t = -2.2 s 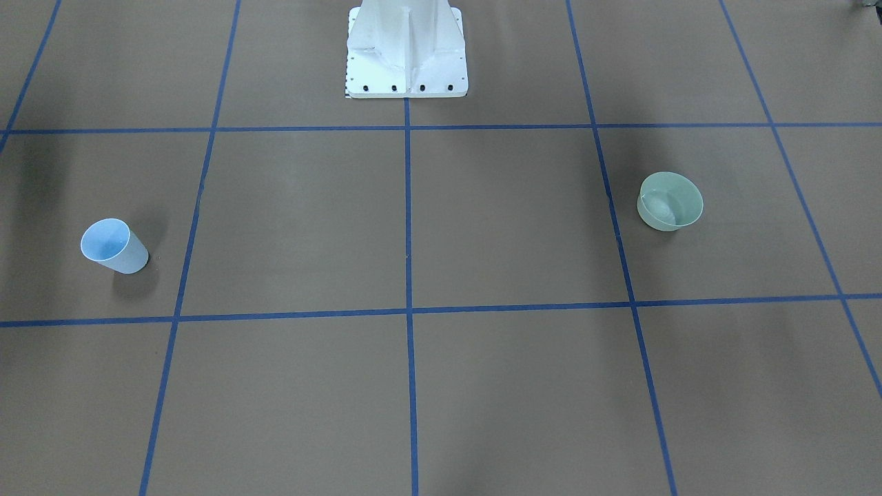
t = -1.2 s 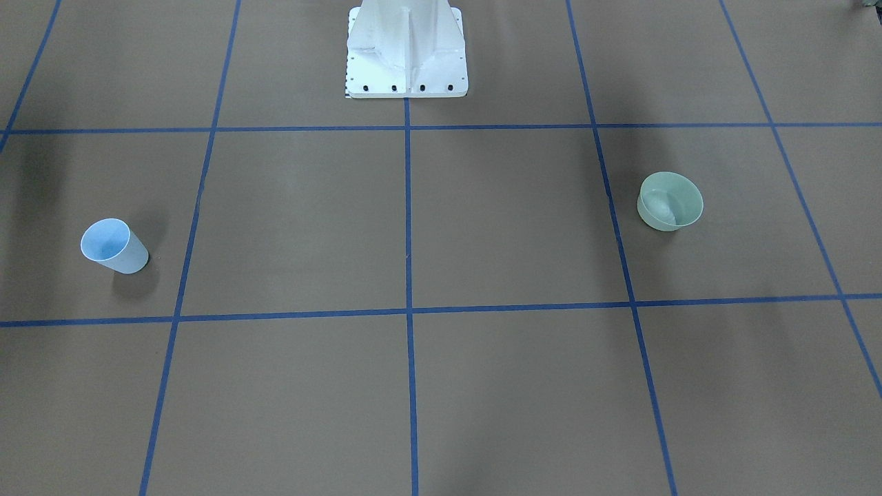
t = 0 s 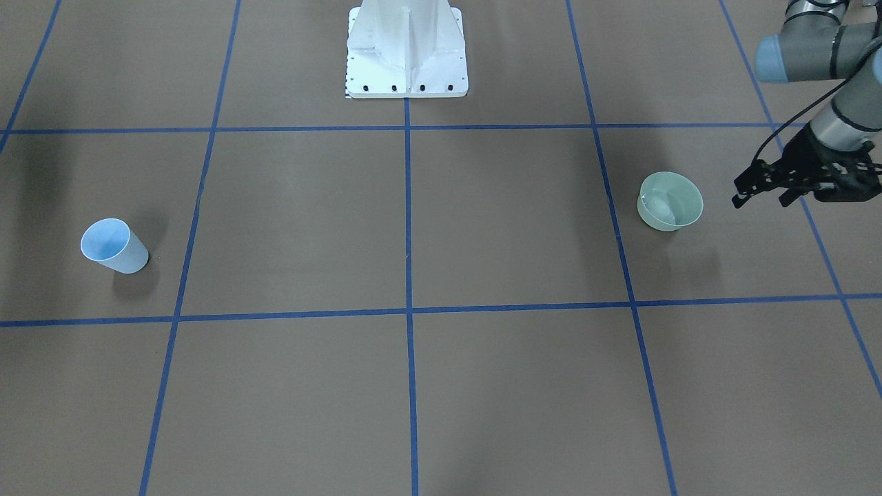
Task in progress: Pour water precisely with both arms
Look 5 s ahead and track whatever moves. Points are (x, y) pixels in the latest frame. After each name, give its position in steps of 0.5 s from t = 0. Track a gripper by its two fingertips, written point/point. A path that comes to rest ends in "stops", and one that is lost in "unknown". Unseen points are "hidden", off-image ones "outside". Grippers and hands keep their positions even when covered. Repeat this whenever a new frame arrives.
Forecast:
pale green bowl: (670, 201) (670, 201) (663, 198) (644, 191) (593, 190) (498, 200) (435, 209) (403, 216) stops
robot's left gripper: (783, 203)/(740, 204) (715, 197)/(675, 194) (700, 197)/(674, 195) (677, 183)/(676, 183) (618, 195)/(617, 195) (490, 201)/(488, 201) (438, 206)/(437, 207) (433, 210)/(432, 210) (439, 209)/(423, 211) (451, 200)/(417, 204) (480, 215)/(443, 220)
robot's right gripper: outside outside outside outside outside outside outside outside outside outside (30, 204)/outside

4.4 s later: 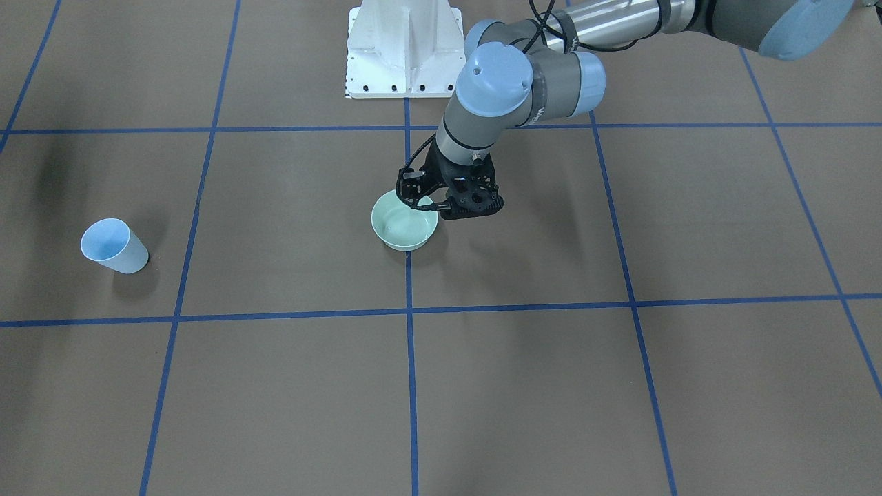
light blue cup: (114, 245) (114, 245) (114, 245) (114, 245) (114, 245) (114, 245) (114, 245) (118, 246) (147, 253) (176, 261) (252, 237)
robot's left gripper: (447, 200)/(413, 203) (470, 210)/(433, 215) (556, 226)/(510, 229) (587, 223)/(540, 225) (588, 223)/(541, 225) (588, 223)/(540, 225) (587, 221)/(539, 222) (586, 219)/(538, 219) (588, 220)/(540, 220) (618, 230)/(569, 230) (662, 247)/(610, 246)
robot's right gripper: outside (21, 210)/outside (83, 195)/(34, 221) (123, 197)/(76, 222) (140, 209)/(91, 231) (136, 222)/(85, 243) (142, 234)/(91, 255) (140, 236)/(92, 256) (143, 243)/(106, 259) (212, 256)/(173, 272) (318, 219)/(282, 232)

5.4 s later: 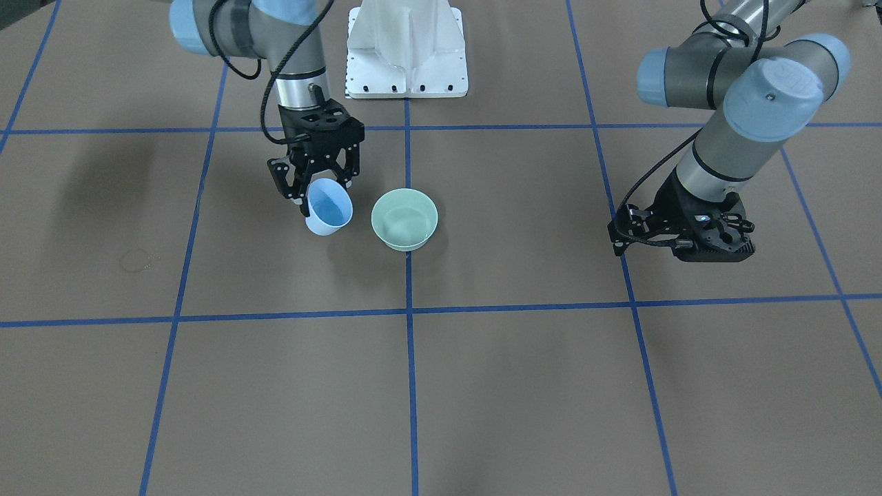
light blue cup: (328, 207) (344, 202) (360, 197) (363, 193) (365, 189) (368, 185) (365, 187) (362, 189) (359, 192) (294, 208) (231, 224)
robot's right gripper: (350, 194)/(318, 205) (366, 185)/(341, 197) (368, 188)/(348, 201) (368, 182)/(352, 197) (376, 181)/(365, 196) (372, 177)/(364, 191) (374, 180)/(367, 195) (378, 180)/(371, 194) (368, 183)/(348, 194) (329, 206)/(296, 215) (248, 222)/(204, 232)

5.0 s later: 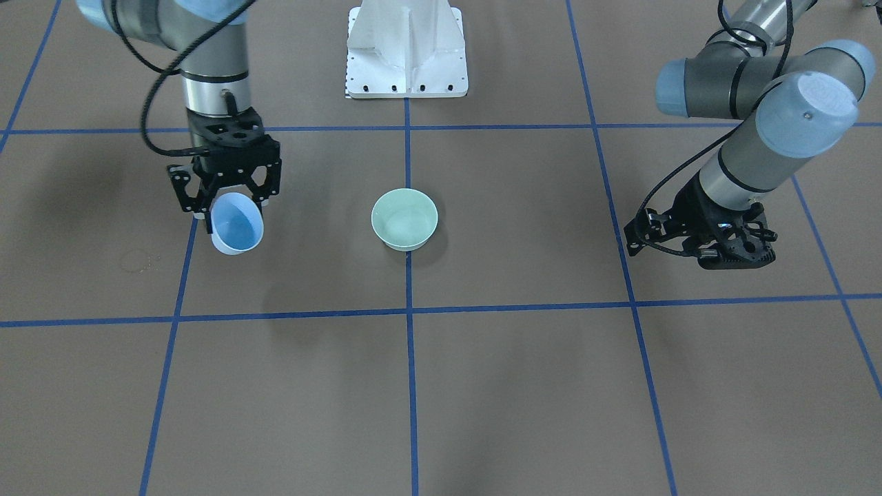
light blue cup: (236, 223) (179, 229) (125, 235) (93, 244) (75, 250) (63, 254) (50, 259) (53, 261) (56, 264) stops
robot's left gripper: (682, 249)/(631, 250) (681, 249)/(630, 249) (682, 249)/(631, 250) (682, 248)/(630, 249) (682, 248)/(630, 248) (681, 247)/(630, 247) (681, 246)/(630, 247) (680, 246)/(629, 247) (680, 246)/(629, 247) (680, 246)/(628, 246) (664, 247)/(612, 249)
robot's right gripper: (257, 221)/(214, 231) (183, 230)/(137, 238) (151, 233)/(106, 239) (100, 240)/(61, 250) (61, 235)/(20, 245) (62, 246)/(21, 255) (71, 254)/(31, 263) (80, 264)/(40, 273) (84, 257)/(29, 269) (70, 233)/(15, 249) (12, 243)/outside

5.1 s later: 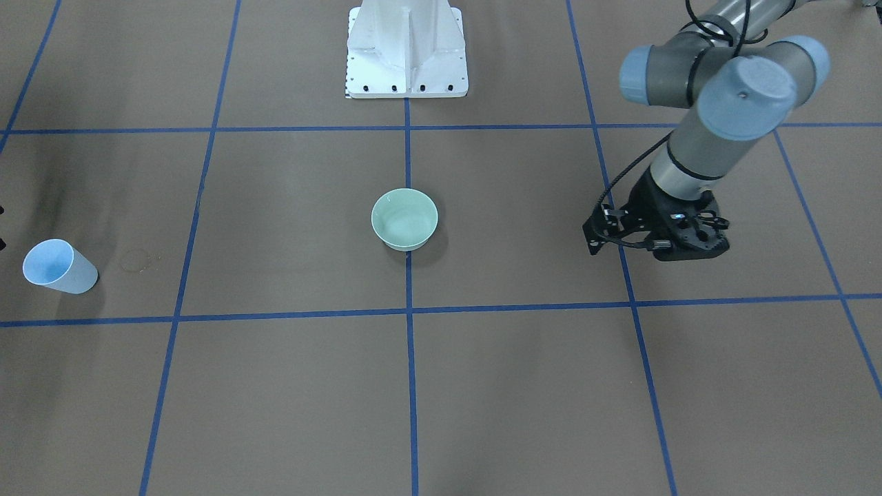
pale green bowl: (404, 219) (404, 219) (404, 219) (404, 219) (404, 219) (404, 219) (416, 218) (453, 216) (593, 215) (673, 213) (726, 211)
robot's left gripper: (649, 246)/(598, 249) (524, 222)/(475, 226) (475, 211)/(428, 214) (463, 211)/(425, 213) (452, 212)/(428, 213) (446, 212)/(425, 212) (434, 211)/(433, 211) (486, 211)/(485, 211) (618, 216)/(617, 216) (727, 213)/(726, 213) (755, 214)/(754, 213)
robot's right gripper: (1, 249)/outside outside outside stops

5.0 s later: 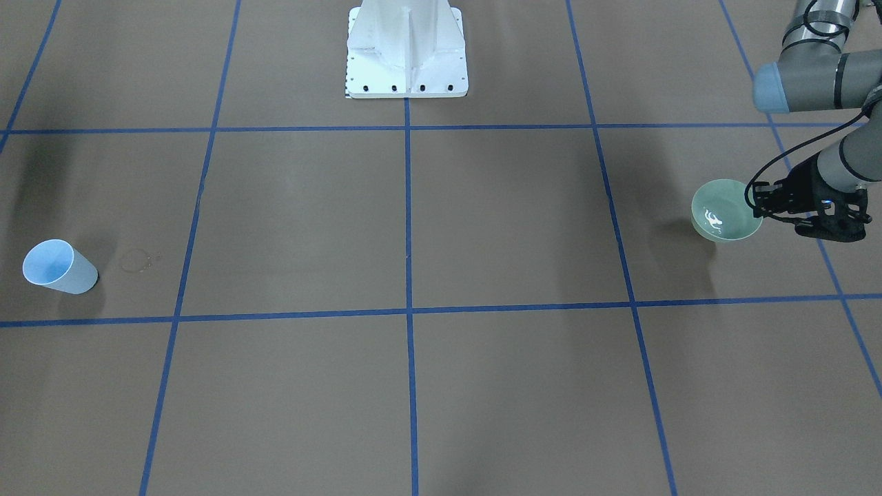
robot's left gripper: (754, 213)/(754, 213) (758, 214)/(757, 214) (769, 215)/(747, 212) (840, 221)/(789, 214) outside/(871, 211) outside outside outside outside outside outside

